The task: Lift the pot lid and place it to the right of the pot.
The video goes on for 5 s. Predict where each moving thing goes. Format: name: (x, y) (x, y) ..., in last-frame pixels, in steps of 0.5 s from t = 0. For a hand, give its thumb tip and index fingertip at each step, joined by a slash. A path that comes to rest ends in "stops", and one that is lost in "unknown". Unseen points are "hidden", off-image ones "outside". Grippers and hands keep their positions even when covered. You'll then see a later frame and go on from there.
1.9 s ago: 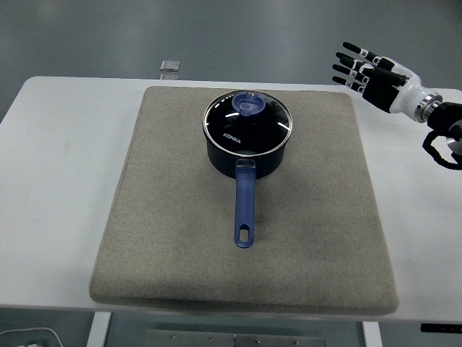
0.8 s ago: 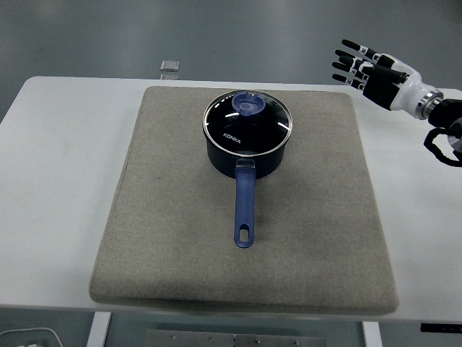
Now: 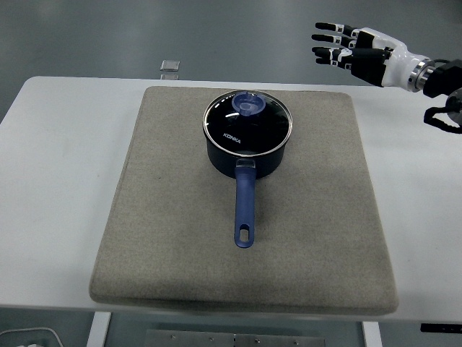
black and white robot hand: (314, 51)/(316, 25) (287, 88)/(275, 49) (284, 87)/(266, 43) (262, 103)/(236, 61) (264, 112)/(230, 75) (265, 117)/(228, 85) (261, 119)/(227, 91) (260, 119)/(230, 95) (259, 120)/(231, 97) (258, 118)/(231, 96) (260, 114)/(233, 91)

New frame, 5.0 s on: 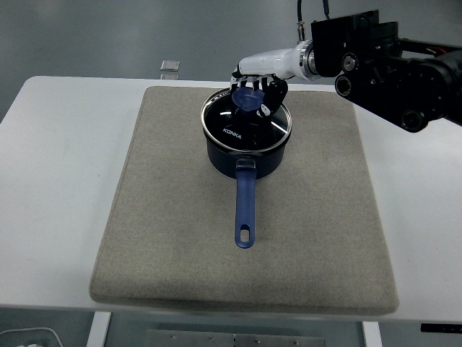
glass pot lid with blue knob: (246, 119) (268, 102) (311, 99) (338, 109) (334, 125) (328, 133) stops
black and white robot hand: (259, 114)/(232, 92) (279, 97)/(256, 77) (321, 96)/(301, 75) (347, 106)/(331, 85) (343, 123)/(329, 101) (335, 127)/(318, 95) (307, 101)/(296, 61) (301, 68)/(299, 34) (307, 48)/(308, 26) (315, 42)/(318, 26) (310, 44)/(315, 29)

